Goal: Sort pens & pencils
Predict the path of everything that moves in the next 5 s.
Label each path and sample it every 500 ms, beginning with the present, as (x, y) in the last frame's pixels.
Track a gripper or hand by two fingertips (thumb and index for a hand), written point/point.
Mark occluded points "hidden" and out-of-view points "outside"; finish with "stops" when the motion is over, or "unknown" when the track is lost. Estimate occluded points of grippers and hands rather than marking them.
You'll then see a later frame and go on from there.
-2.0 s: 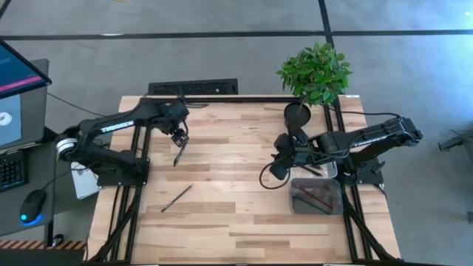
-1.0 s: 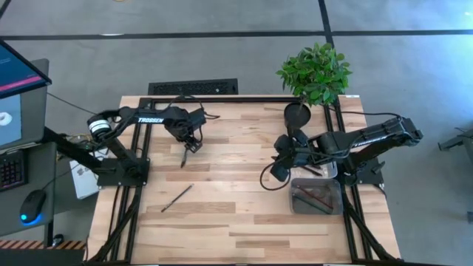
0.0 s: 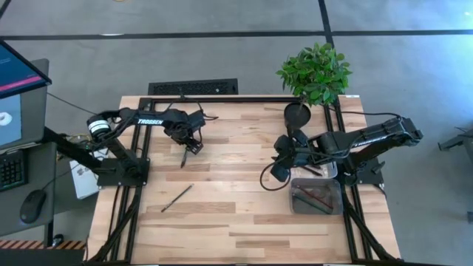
black and grey pen: (185, 154) (185, 154) (181, 152) (191, 149) (204, 145) (217, 141) (224, 142) (230, 143) (231, 143) stops
robot's left gripper: (185, 141)/(192, 147) (188, 142)/(192, 144) (187, 144)/(188, 144) (195, 141)/(196, 142) (216, 136)/(217, 137) (223, 128)/(224, 130) (227, 133)/(227, 135) (233, 137)/(233, 139) (233, 137)/(233, 139) (234, 136)/(233, 139) (233, 142)/(232, 146)
robot's right gripper: (272, 158)/(276, 151) (272, 158)/(276, 151) (273, 164)/(276, 156) (272, 164)/(276, 157) (272, 167)/(276, 160) (250, 158)/(255, 146) (237, 151)/(241, 138) (221, 155)/(225, 141) (223, 153)/(226, 142) (224, 148)/(225, 146) (225, 151)/(226, 148)

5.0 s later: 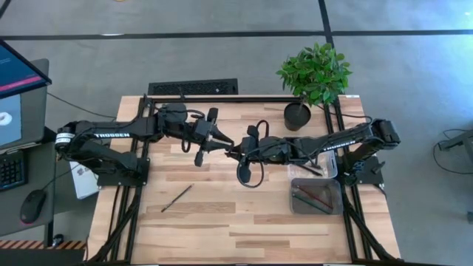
black and grey pen: (231, 147) (257, 151) (299, 156) (310, 156) (310, 156) (310, 156) (310, 156) hidden hidden hidden hidden
robot's left gripper: (233, 142)/(232, 146) (223, 131)/(223, 134) (213, 136)/(213, 139) (212, 137)/(213, 139) (211, 137)/(211, 140) (209, 138)/(209, 141) (200, 143)/(201, 145) (172, 164)/(173, 166) (166, 185)/(167, 188) (162, 203)/(164, 205) (163, 210)/(164, 212)
robot's right gripper: (225, 151)/(226, 148) (249, 160)/(250, 158) (296, 165)/(297, 163) (309, 162)/(310, 159) (313, 163)/(314, 161) (315, 164)/(317, 160) (307, 165)/(311, 156) (261, 171)/(263, 161) (259, 170)/(261, 160) (253, 170)/(255, 160) (253, 170)/(255, 160)

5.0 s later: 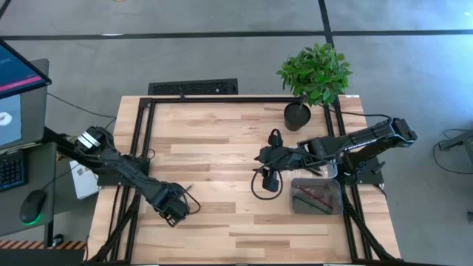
dark pencil: (177, 199) (177, 199) (177, 199) (177, 199) (177, 201) (180, 200) (199, 193) (217, 188) (228, 188) (240, 188) (240, 189)
robot's left gripper: (163, 210)/(164, 212) (163, 209)/(165, 212) (162, 208)/(165, 213) (162, 206)/(166, 211) (164, 210)/(167, 214) (165, 208)/(166, 209) (176, 201)/(176, 201) (211, 186)/(211, 186) (222, 184)/(222, 184) (225, 190)/(225, 190) (226, 189)/(226, 189)
robot's right gripper: (253, 170)/(255, 160) (253, 170)/(255, 160) (253, 170)/(255, 160) (253, 170)/(255, 160) (253, 170)/(255, 160) (253, 170)/(255, 160) (257, 175)/(259, 165) (261, 177)/(264, 168) (264, 179)/(267, 170) (263, 185)/(266, 177) (265, 189)/(266, 180)

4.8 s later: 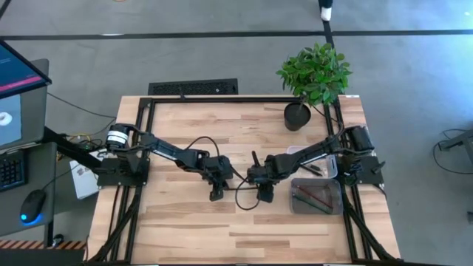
hand on the left: outside outside (365, 19)/(362, 20) (386, 85)/(381, 85) (397, 156)/(393, 156) (418, 250)/(412, 250) outside outside outside outside outside
hand on the right: outside outside (438, 24)/(441, 26) (441, 57)/(445, 58) outside outside outside outside outside outside outside
robot's right gripper: (262, 186)/(264, 178) (265, 191)/(267, 182) (259, 195)/(260, 187) (263, 193)/(264, 188) (265, 192)/(266, 188) (263, 188)/(264, 185) (263, 186)/(263, 186) (263, 187)/(263, 186) stops

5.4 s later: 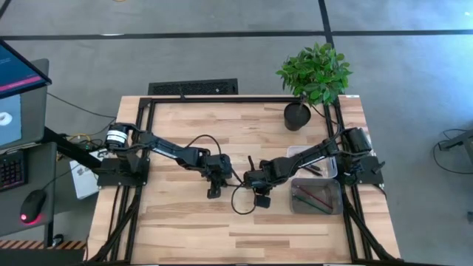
dark pencil: (237, 185) (239, 186) (243, 183) (243, 183) (257, 180) (271, 176) (285, 173) (298, 185) (309, 195) (312, 198) (312, 199)
robot's left gripper: (224, 185)/(224, 186) (229, 185)/(229, 185) (234, 183)/(234, 183) (234, 182)/(233, 183) (231, 182)/(231, 184) (220, 184)/(220, 186) stops
robot's right gripper: (258, 189)/(258, 185) (252, 188)/(252, 184) (247, 187)/(248, 183) (248, 186)/(248, 185) (249, 186)/(249, 184) (262, 178)/(263, 177) (284, 178)/(285, 177) (305, 197)/(307, 197) (309, 202)/(311, 202) (317, 198)/(318, 197) (319, 200)/(320, 198)

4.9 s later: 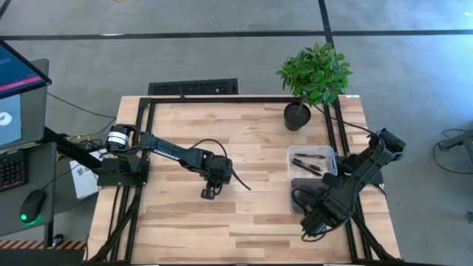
robot's left gripper: (219, 184)/(218, 186) (221, 184)/(221, 186) (222, 184)/(221, 185) (222, 183)/(222, 184) (222, 183)/(222, 184) (222, 182)/(222, 184) (222, 182)/(222, 184) (222, 182)/(222, 184) (222, 182)/(222, 184) (223, 184)/(222, 185) (239, 189)/(239, 190)
robot's right gripper: (319, 200)/(320, 199) (324, 197)/(323, 195) (334, 191)/(332, 190) (324, 176)/(323, 176) (322, 186)/(321, 187) (325, 199)/(324, 200) (322, 200)/(321, 201) (322, 201)/(320, 202) (323, 198)/(318, 202) (308, 189)/(303, 185) (295, 155)/(296, 146)

